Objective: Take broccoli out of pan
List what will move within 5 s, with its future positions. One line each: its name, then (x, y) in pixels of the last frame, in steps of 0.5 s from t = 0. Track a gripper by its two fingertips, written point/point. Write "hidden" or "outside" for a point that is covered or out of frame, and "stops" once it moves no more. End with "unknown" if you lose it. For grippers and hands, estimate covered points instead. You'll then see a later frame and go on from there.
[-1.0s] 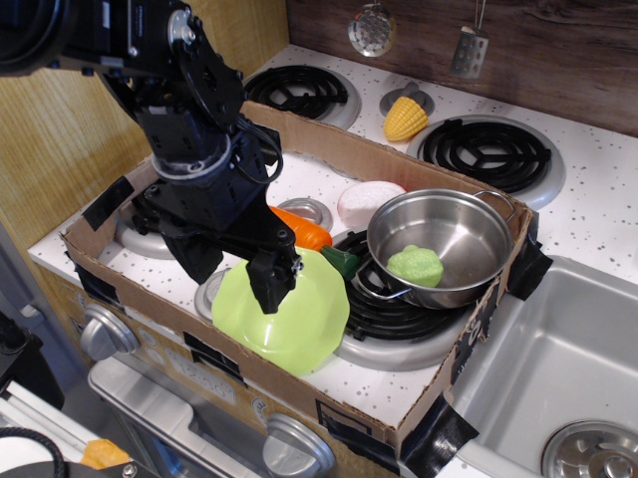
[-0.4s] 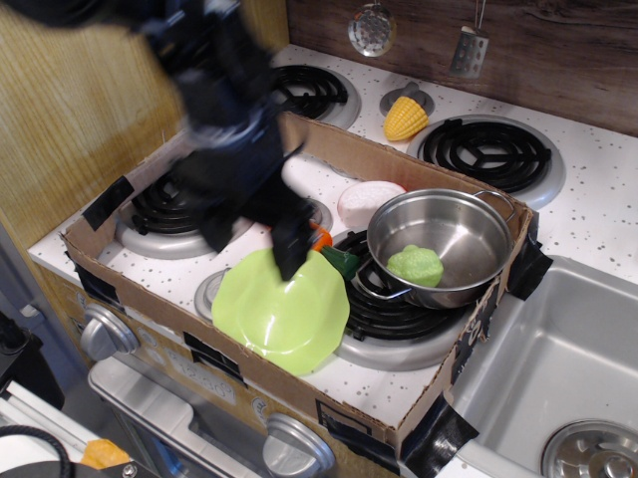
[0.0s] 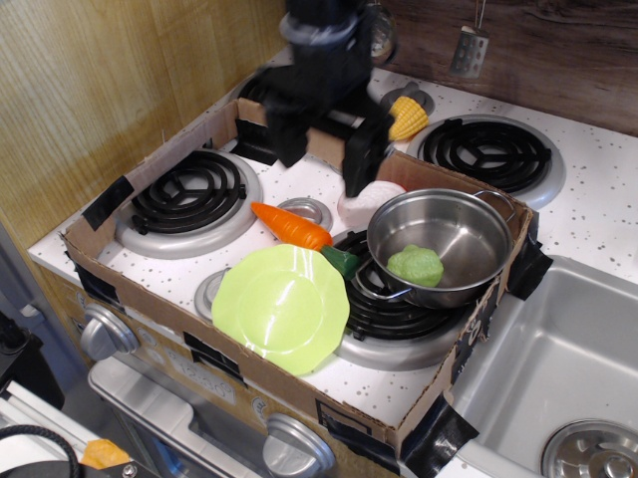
green toy broccoli: (415, 267) (415, 267) (415, 267) (425, 270) (431, 271) (418, 264) (414, 230) (388, 267) (385, 332) (398, 367) (397, 379)
black robot gripper: (289, 165)/(353, 195) (359, 203)/(433, 225) (414, 243)/(493, 261) (402, 261)/(475, 278) (391, 264)/(466, 284) (401, 257)/(449, 275) (399, 220)/(449, 238) (369, 257)/(425, 273) (365, 325)/(422, 341) (371, 357)/(434, 373) (334, 357)/(424, 381)

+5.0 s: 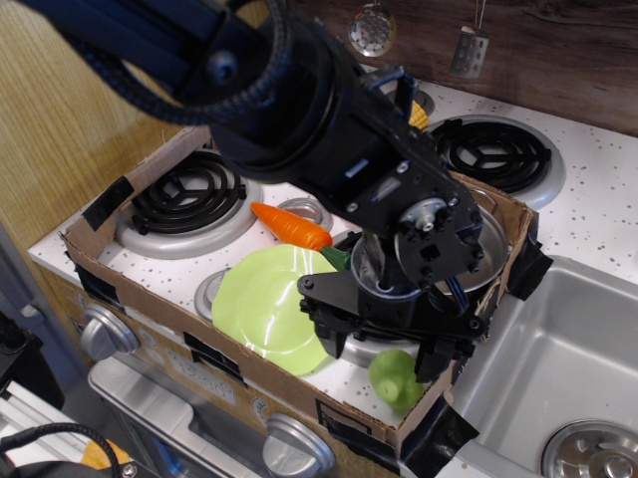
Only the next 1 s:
black robot gripper: (334, 357)/(424, 381) (350, 275)/(445, 311) (362, 169)/(448, 205)

